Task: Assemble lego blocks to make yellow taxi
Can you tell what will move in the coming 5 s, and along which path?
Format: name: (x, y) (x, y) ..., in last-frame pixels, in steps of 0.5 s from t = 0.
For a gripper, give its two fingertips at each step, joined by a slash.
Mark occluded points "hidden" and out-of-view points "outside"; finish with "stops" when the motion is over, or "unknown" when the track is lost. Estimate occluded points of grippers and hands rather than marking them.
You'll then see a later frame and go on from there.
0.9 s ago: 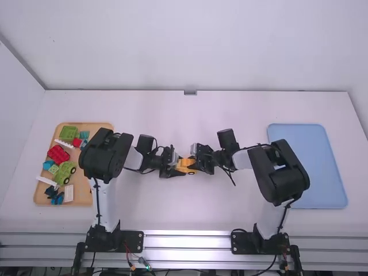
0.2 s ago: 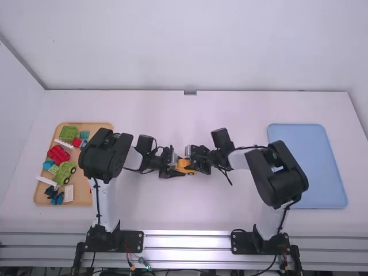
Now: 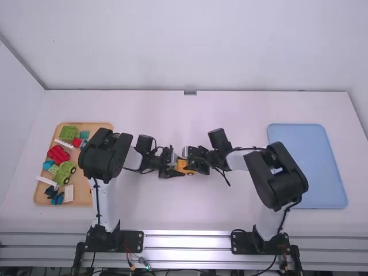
yellow lego taxi: (186, 166) (186, 166) (186, 166) (186, 166) (185, 166) (185, 167) (184, 167) (212, 146) (266, 147) (290, 152) (290, 155)
robot's left gripper: (185, 162)/(185, 173) (185, 162)/(185, 173) (185, 162)/(185, 173) (185, 161)/(185, 174) (181, 158)/(183, 177) (152, 125)/(168, 140) (123, 116)/(148, 119) (121, 111)/(146, 113) (124, 108)/(148, 110) (124, 108)/(148, 111) (125, 112)/(149, 115)
robot's right gripper: (184, 167)/(184, 161) (184, 167)/(184, 161) (185, 169)/(185, 160) (188, 172)/(186, 152) (194, 172)/(194, 150) (182, 179)/(184, 158) (182, 173)/(183, 162) (210, 151)/(215, 141) (272, 142)/(284, 139) (286, 152)/(298, 153) (279, 151)/(301, 154)

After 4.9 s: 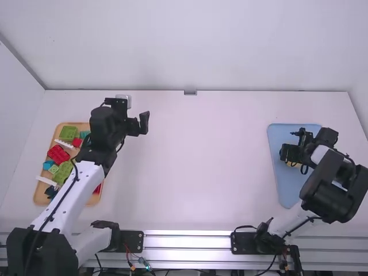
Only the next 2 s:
robot's left gripper: (125, 110)/(149, 113) (124, 112)/(149, 119) (118, 116)/(144, 124) (106, 133)/(126, 135) (113, 154)/(123, 154)
robot's right gripper: (281, 152)/(303, 155) (269, 134)/(293, 132) (249, 140)/(274, 135) (253, 144)/(273, 144) (254, 164)/(264, 165)

